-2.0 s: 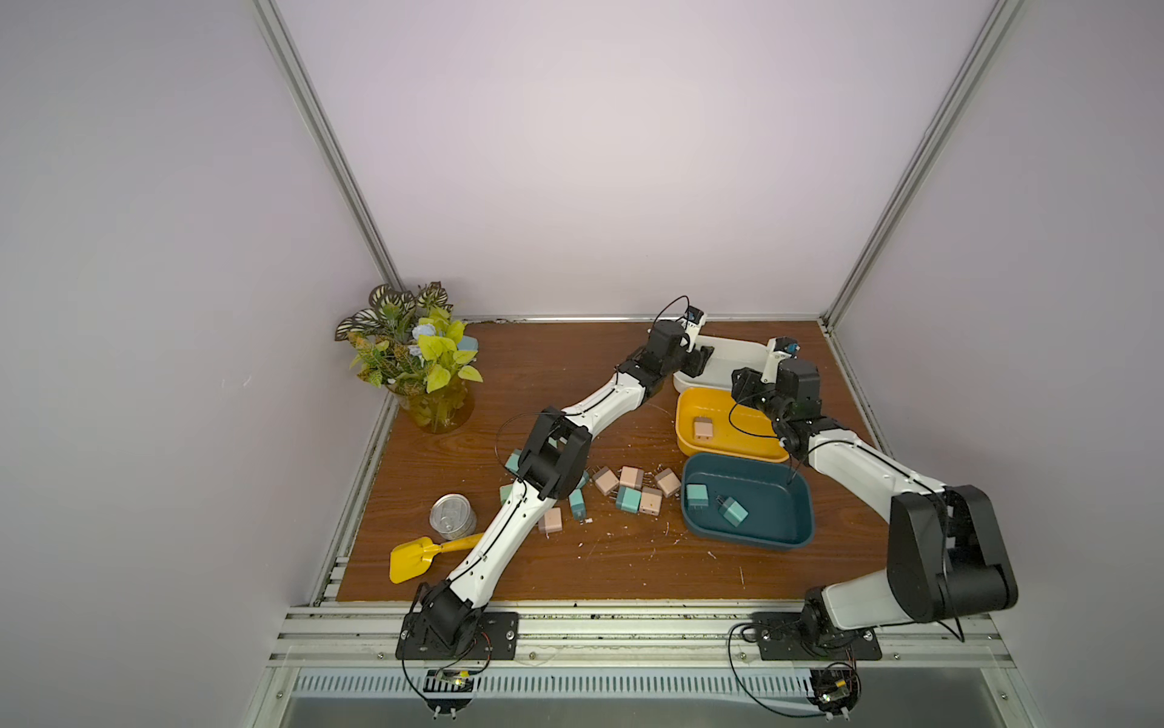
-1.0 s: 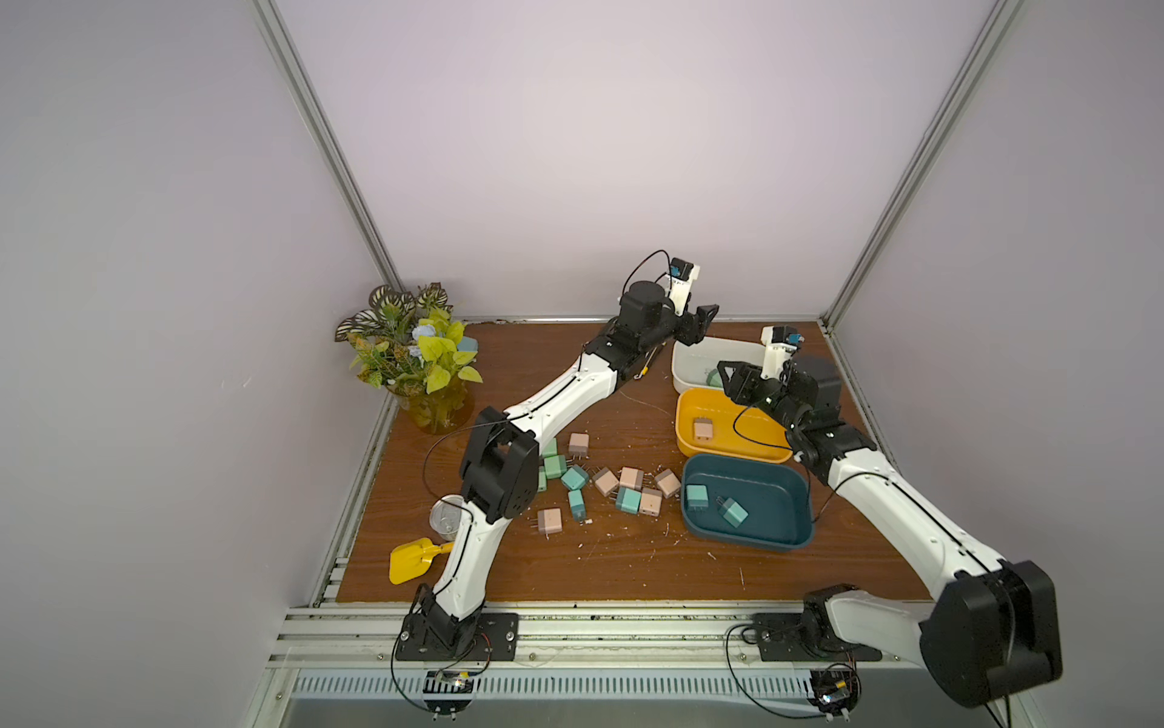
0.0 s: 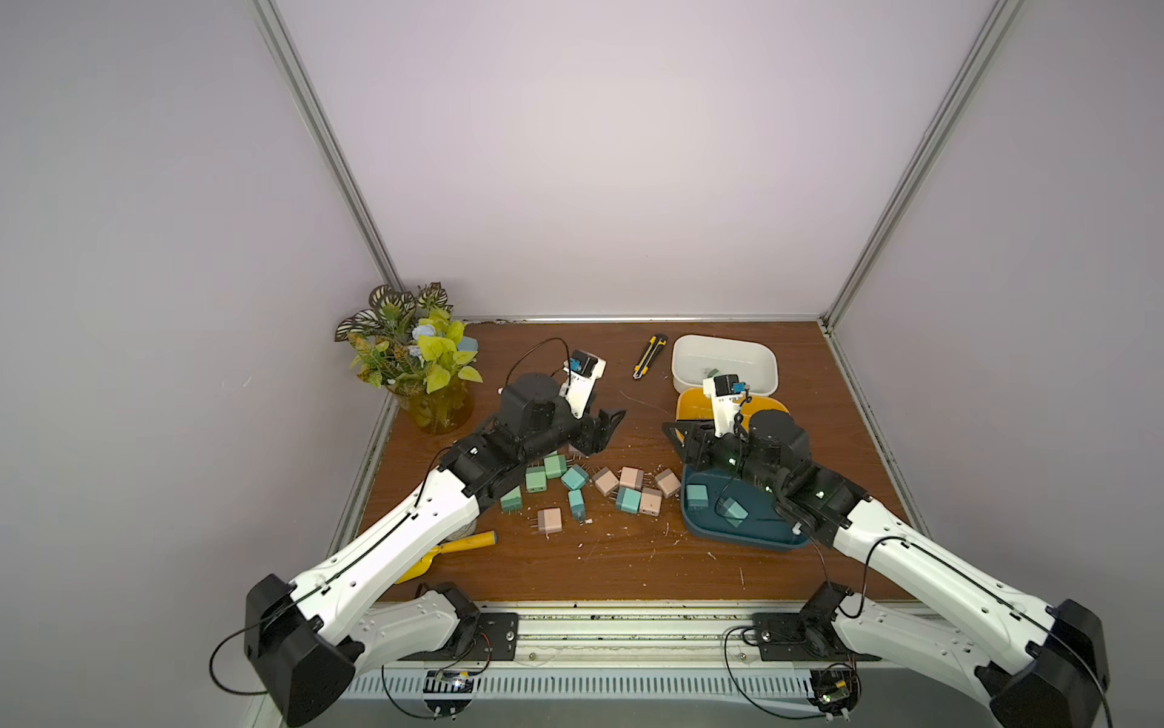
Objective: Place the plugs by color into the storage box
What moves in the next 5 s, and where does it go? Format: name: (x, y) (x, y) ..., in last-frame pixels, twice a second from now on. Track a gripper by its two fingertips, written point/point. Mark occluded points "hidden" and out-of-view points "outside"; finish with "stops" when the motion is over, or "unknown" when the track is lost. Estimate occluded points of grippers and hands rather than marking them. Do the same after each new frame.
robot's left gripper: (599, 396)/(625, 410) (565, 444)/(592, 462) (560, 451)/(587, 469) (561, 451)/(588, 470) (554, 460)/(583, 475) (533, 468)/(561, 472) stops
robot's right gripper: (665, 423)/(677, 421) (624, 427)/(638, 423) (640, 422)/(660, 417) (638, 426)/(658, 420) (621, 465)/(637, 456) (591, 493)/(607, 485) (562, 505)/(580, 495) stops

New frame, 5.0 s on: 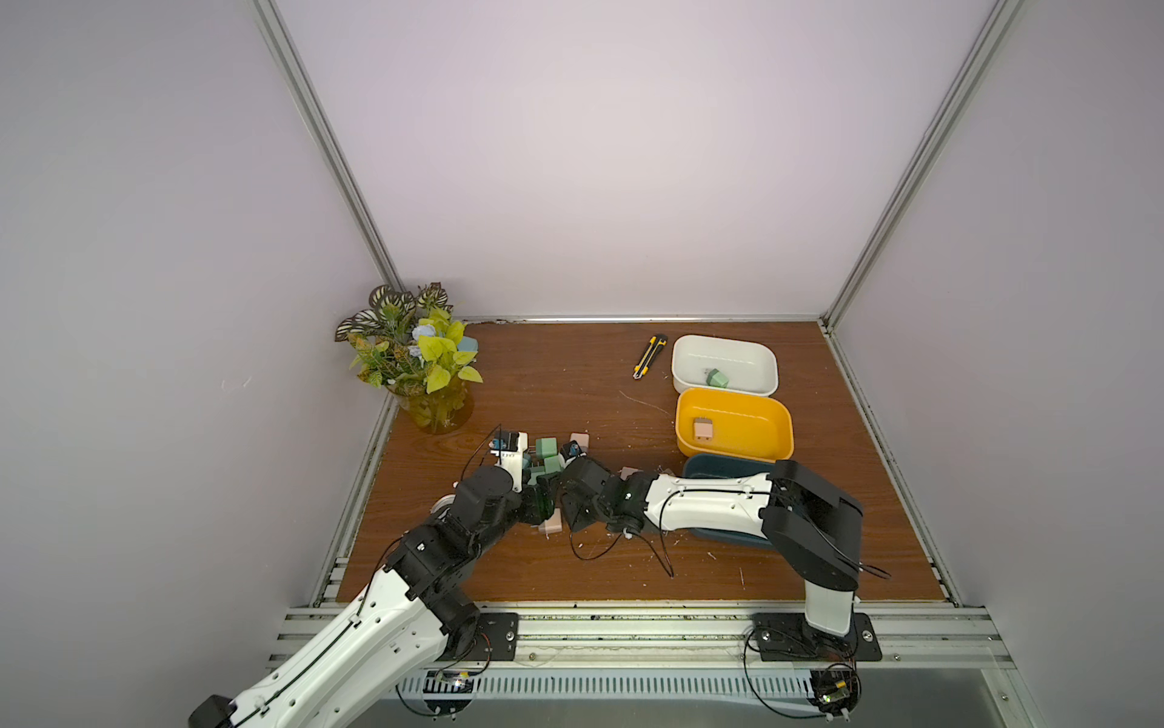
robot's left gripper: (532, 473)/(559, 475) (533, 473)/(560, 475) (543, 471)/(569, 473) (576, 466)/(598, 469) (627, 461)/(649, 468) (645, 470)/(668, 479) (645, 470)/(668, 479) (643, 468)/(666, 477) (629, 464)/(654, 474) (603, 470)/(630, 480) (558, 464)/(587, 470)
robot's right gripper: (562, 503)/(578, 496) (564, 503)/(576, 497) (585, 478)/(597, 473) (664, 461)/(677, 460) (724, 464)/(737, 466) (733, 476)/(759, 480) (728, 476)/(758, 481) (718, 462)/(747, 467) (687, 451)/(709, 452) (642, 459)/(667, 456) (612, 469)/(639, 463)

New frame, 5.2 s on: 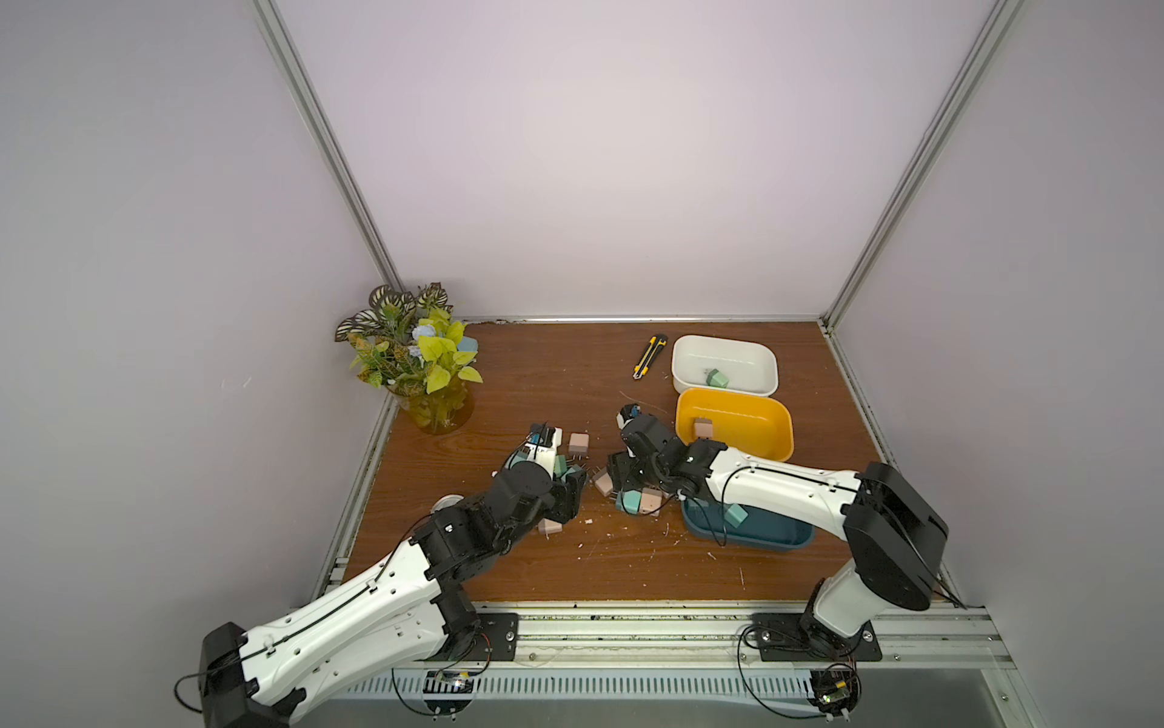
robot's left gripper: (555, 466)/(584, 472) (552, 467)/(581, 473) (553, 470)/(582, 477) (555, 474)/(584, 480) (555, 475)/(583, 482) (554, 473)/(582, 480) (565, 460)/(592, 467) (611, 445)/(636, 453) (650, 429)/(675, 437) (667, 429)/(691, 438) (671, 433)/(695, 441)
robot's right gripper: (608, 466)/(635, 460) (594, 474)/(618, 465) (590, 482)/(612, 473) (591, 486)/(608, 477) (590, 483)/(607, 475) (584, 464)/(601, 457) (605, 441)/(623, 435) (667, 422)/(685, 421) (705, 413)/(724, 414) (716, 420)/(742, 423) (713, 425)/(739, 428)

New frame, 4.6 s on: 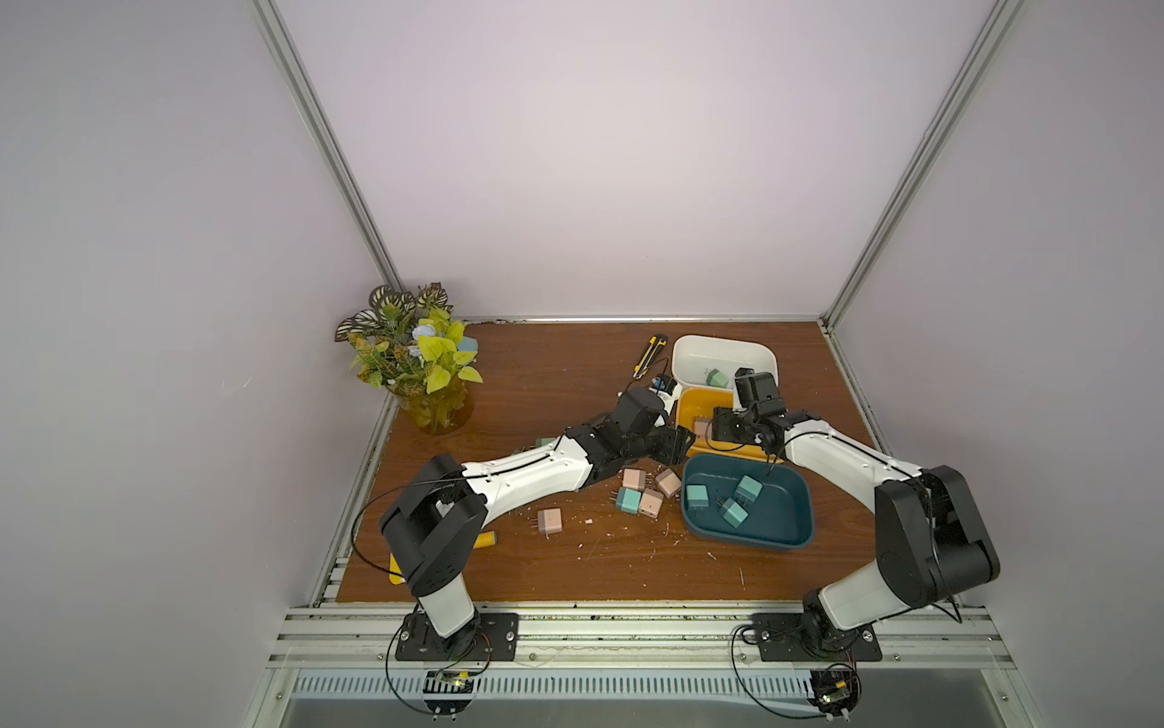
robot's left gripper: (669, 429)/(693, 437) (671, 433)/(695, 441) (661, 433)/(685, 442) (658, 422)/(682, 431) (639, 429)/(663, 439) (603, 440)/(630, 451) (577, 469)/(604, 478) stops
robot's right gripper: (714, 422)/(740, 425) (712, 423)/(738, 427) (717, 411)/(743, 416) (709, 403)/(734, 407) (671, 422)/(695, 421) (649, 437)/(673, 434) (628, 451)/(652, 445) (614, 469)/(636, 459) (615, 475)/(637, 464) (619, 493)/(640, 480) (615, 506)/(638, 492)

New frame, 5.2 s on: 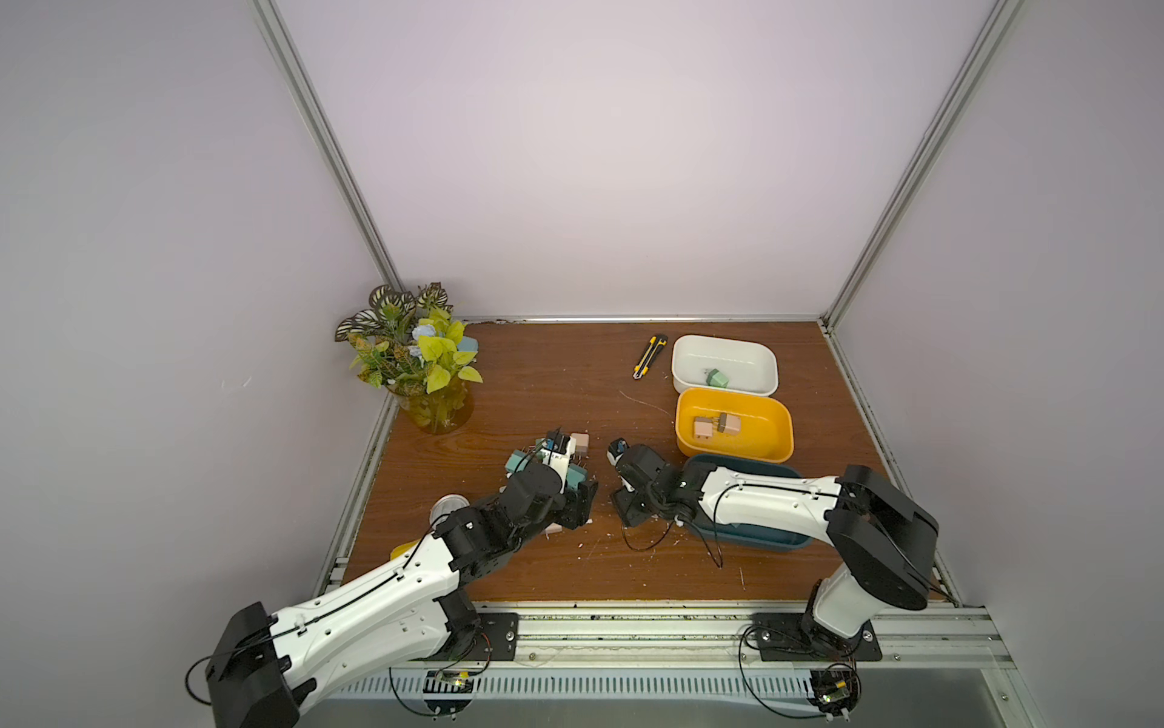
robot's left gripper: (567, 475)/(596, 483) (567, 475)/(596, 482) (568, 474)/(597, 481) (568, 471)/(597, 479) (567, 468)/(596, 476) (566, 468)/(594, 475) (598, 478)/(623, 486) (643, 474)/(666, 484) (688, 484)/(709, 497) (714, 501)/(735, 515) (713, 501)/(734, 515)
robot's right gripper: (613, 504)/(636, 490) (611, 504)/(633, 490) (613, 503)/(631, 492) (607, 493)/(625, 482) (609, 480)/(627, 469) (619, 472)/(638, 463) (668, 471)/(689, 469) (707, 472)/(728, 474) (748, 483)/(770, 491) (758, 490)/(793, 507) (752, 487)/(789, 504)

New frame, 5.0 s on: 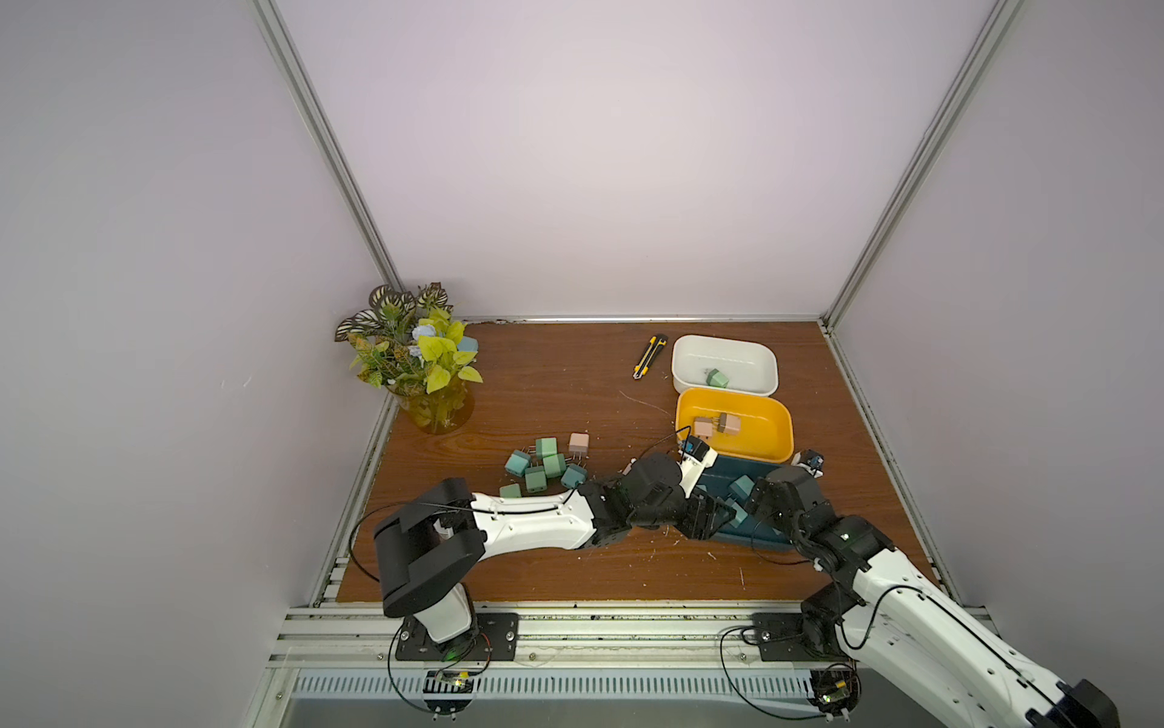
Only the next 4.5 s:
robot's left gripper: (713, 501)/(734, 515) (706, 494)/(728, 508) (665, 471)/(688, 484) (651, 467)/(676, 480) (619, 455)/(646, 468) (595, 457)/(625, 468) (589, 458)/(619, 470) (583, 466)/(613, 478) stops
robot's right gripper: (753, 487)/(791, 505) (734, 474)/(765, 486) (718, 461)/(743, 470) (697, 457)/(720, 462) (680, 425)/(706, 426) (646, 445)/(678, 443) (619, 461)/(652, 456) (615, 473)/(646, 466) stops

